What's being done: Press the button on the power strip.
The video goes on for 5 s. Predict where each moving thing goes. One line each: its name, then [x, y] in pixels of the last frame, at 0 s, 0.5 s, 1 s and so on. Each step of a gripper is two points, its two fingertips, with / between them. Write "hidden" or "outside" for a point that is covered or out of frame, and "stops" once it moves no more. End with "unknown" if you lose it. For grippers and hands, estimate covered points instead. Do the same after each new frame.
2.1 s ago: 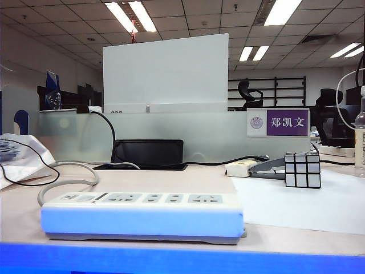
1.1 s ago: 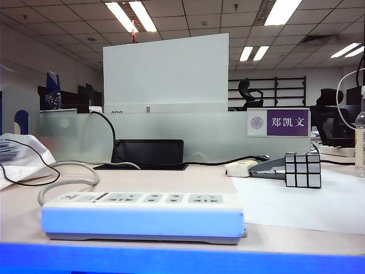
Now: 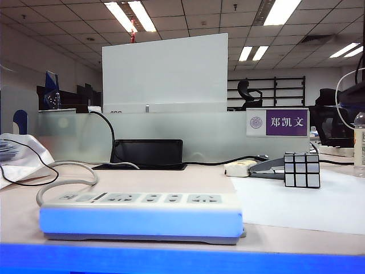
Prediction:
white power strip: [142, 217] [142, 217] [142, 217] [142, 217] [143, 217] [146, 217] [156, 217] stops
robot's left gripper: outside [70, 138]/[70, 138] [75, 167]/[75, 167] [91, 190]/[91, 190] [91, 201]/[91, 201] [96, 205]/[96, 205] [106, 207]/[106, 207] [115, 192]/[115, 192] [119, 126]/[119, 126] [78, 103]/[78, 103] outside
robot's right gripper: [351, 83]/[351, 83] [350, 81]/[350, 81] [350, 81]/[350, 81] [350, 81]/[350, 81] [350, 81]/[350, 81] [350, 81]/[350, 81] [350, 81]/[350, 81] [350, 81]/[350, 81] [350, 82]/[350, 82] [348, 74]/[348, 74] [350, 75]/[350, 75]

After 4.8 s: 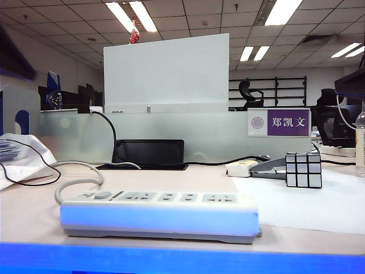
robot's left gripper: [29, 72]/[29, 72] outside outside outside outside outside outside outside outside outside outside
robot's right gripper: [347, 71]/[347, 71] [348, 53]/[348, 53] outside outside stops

